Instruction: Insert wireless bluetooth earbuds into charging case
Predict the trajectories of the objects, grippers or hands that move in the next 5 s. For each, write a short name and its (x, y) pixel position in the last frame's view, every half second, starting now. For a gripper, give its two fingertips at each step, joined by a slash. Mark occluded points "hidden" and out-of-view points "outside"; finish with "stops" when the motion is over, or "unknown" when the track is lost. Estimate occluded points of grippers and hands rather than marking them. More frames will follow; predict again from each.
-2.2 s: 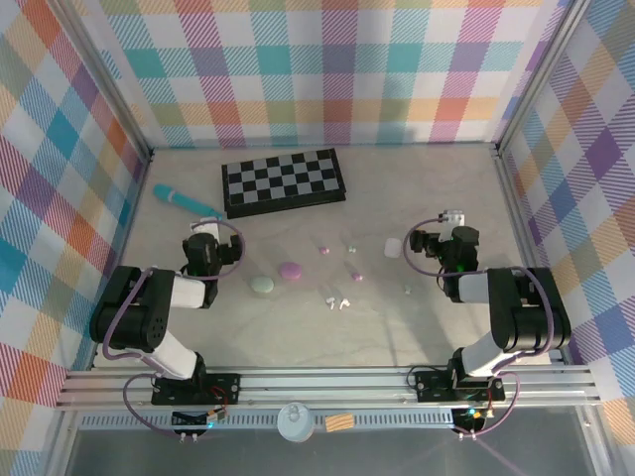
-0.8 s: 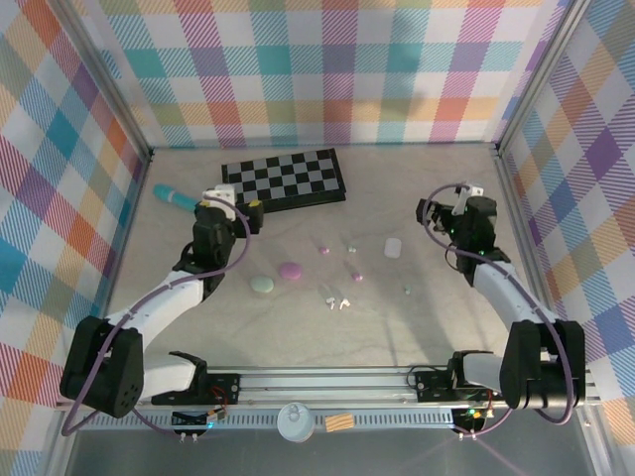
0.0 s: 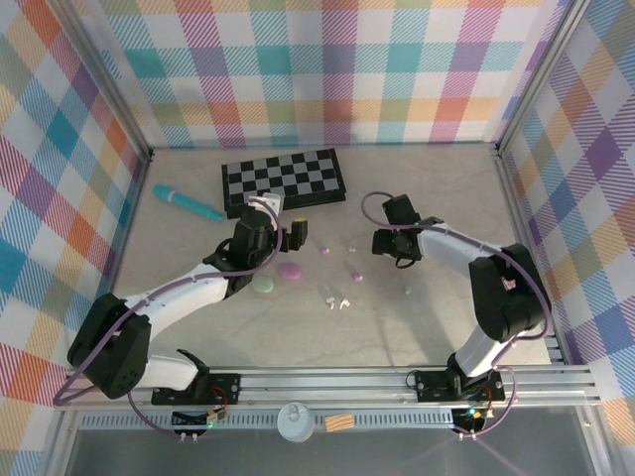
white charging case: hidden hidden hidden (364, 221) (355, 224) (347, 228) (343, 229) (341, 221) (341, 205) (344, 186) (344, 192)
robot's left gripper: (267, 210)/(302, 218) (267, 211)/(302, 219) (268, 210)/(303, 217) (279, 206)/(306, 203) (331, 228)/(344, 220) (344, 223)/(350, 218) (345, 224)/(351, 218) (344, 222)/(347, 219) (334, 183)/(335, 182) (342, 180)/(342, 180) (341, 180)/(342, 180)
robot's right gripper: (384, 244)/(409, 246) (388, 249)/(405, 251) (388, 245)/(401, 245) (362, 231)/(373, 224) (345, 238)/(354, 228) (344, 237)/(353, 227) (344, 235)/(353, 225) (340, 237)/(359, 218) (362, 195)/(369, 194) (355, 180)/(354, 181) (352, 183)/(352, 183)

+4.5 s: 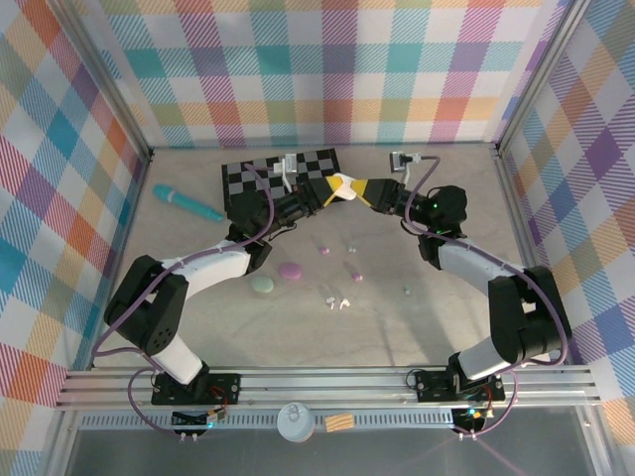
white charging case: (344, 186) (344, 192) (341, 202) (333, 217) (333, 218) (334, 221) (335, 223) (335, 227) (329, 235) (313, 236) (296, 235)
robot's left gripper: (342, 180)/(342, 180) (341, 180)/(342, 180) (332, 197)/(339, 216) (338, 218)/(340, 232) (340, 220)/(341, 232) (341, 224)/(342, 231) (342, 227)/(342, 234) (341, 231)/(341, 238) (333, 238)/(335, 245) (317, 240)/(320, 247) (295, 235)/(298, 242)
robot's right gripper: (355, 180)/(354, 181) (352, 183)/(352, 183) (346, 201)/(347, 198) (341, 213)/(342, 209) (341, 215)/(342, 210) (341, 219)/(342, 214) (340, 222)/(344, 207) (339, 207)/(346, 194) (356, 198)/(378, 182) (368, 239)/(389, 245) (338, 278)/(352, 280)

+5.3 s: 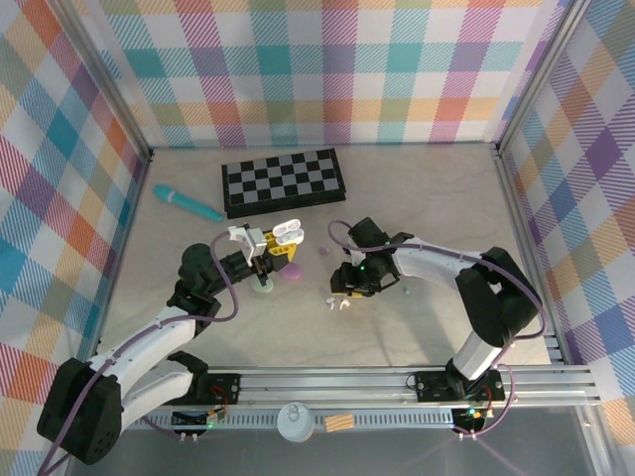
robot's right gripper: (336, 289)/(350, 290) (340, 296)/(353, 296) (341, 299)/(352, 298) (346, 299)/(356, 298) (351, 295)/(361, 296) (361, 291)/(372, 292) (352, 286)/(365, 285) (353, 294)/(367, 293) (350, 295)/(362, 295) (350, 286)/(362, 286) (348, 291)/(358, 290)

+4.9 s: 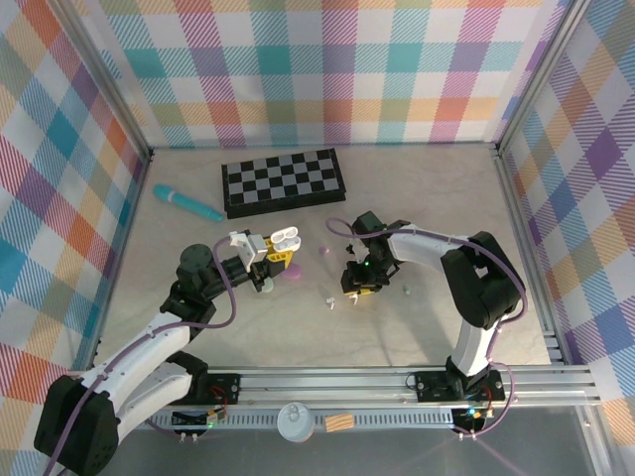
white charging case: (285, 240) (285, 240) (285, 240) (285, 240) (304, 249) (316, 248) (322, 246) stops
white earbud: (354, 297) (352, 299) (351, 299) (355, 292) hidden hidden hidden hidden hidden (326, 250) (326, 249)
robot's left gripper: (287, 242)/(291, 249) (287, 243)/(291, 249) (287, 243)/(291, 249) (287, 243)/(291, 249) (306, 252)/(309, 259) (321, 253)/(324, 259) (325, 252)/(328, 258) stops
robot's right gripper: (349, 291)/(359, 290) (348, 294)/(358, 294) (350, 294)/(356, 294) (356, 284)/(361, 284) (364, 250)/(369, 248) (358, 233)/(363, 231) (337, 231)/(342, 227) (331, 235)/(336, 231) (333, 237)/(337, 233) (332, 243)/(337, 238) (330, 248)/(337, 239)

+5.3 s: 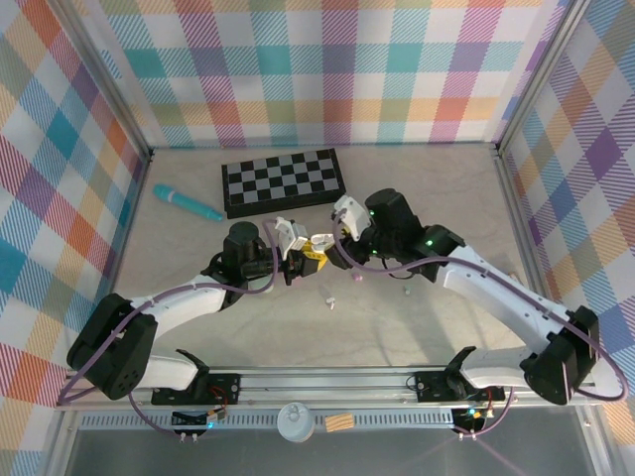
white charging case: (323, 245) (323, 243) (323, 243) (323, 243) (323, 242) (321, 241) (320, 241) (300, 234) (291, 233) stops
white earbud: (326, 249) (327, 248) (327, 248) (327, 248) (327, 247) (326, 245) (325, 244) (306, 236) (298, 234) stops
robot's left gripper: (326, 249)/(328, 255) (326, 247)/(328, 253) (326, 247)/(328, 253) (326, 247)/(328, 253) (325, 245)/(327, 252) (324, 244)/(327, 250) (323, 244)/(325, 250) (300, 235)/(304, 242) (290, 235)/(294, 241) stops
robot's right gripper: (330, 244)/(345, 228) (334, 235)/(349, 225) (333, 237)/(348, 227) (331, 241)/(342, 234) (336, 239)/(345, 232) (333, 235)/(344, 228) (330, 234)/(342, 227) (352, 238)/(367, 237) (333, 290)/(344, 291) (332, 301)/(339, 302) (338, 301)/(340, 302)

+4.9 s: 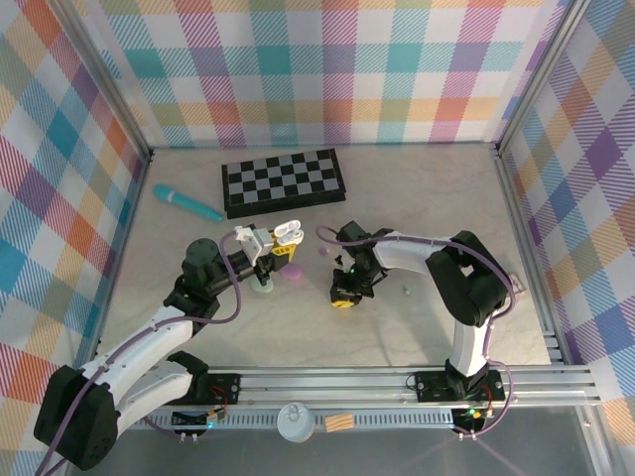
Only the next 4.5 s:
white earbud: (334, 302) (347, 297) (359, 291) (360, 291) (359, 293) (358, 292) (364, 293) (387, 287) (400, 289) (403, 300)
robot's right gripper: (337, 302)/(340, 302) (350, 290)/(353, 291) (368, 294)/(374, 296) (361, 276)/(370, 277) (357, 287)/(366, 285) (355, 286)/(362, 285) (359, 289)/(365, 289) (389, 279)/(396, 278) (393, 282)/(401, 279) (379, 288)/(387, 284)

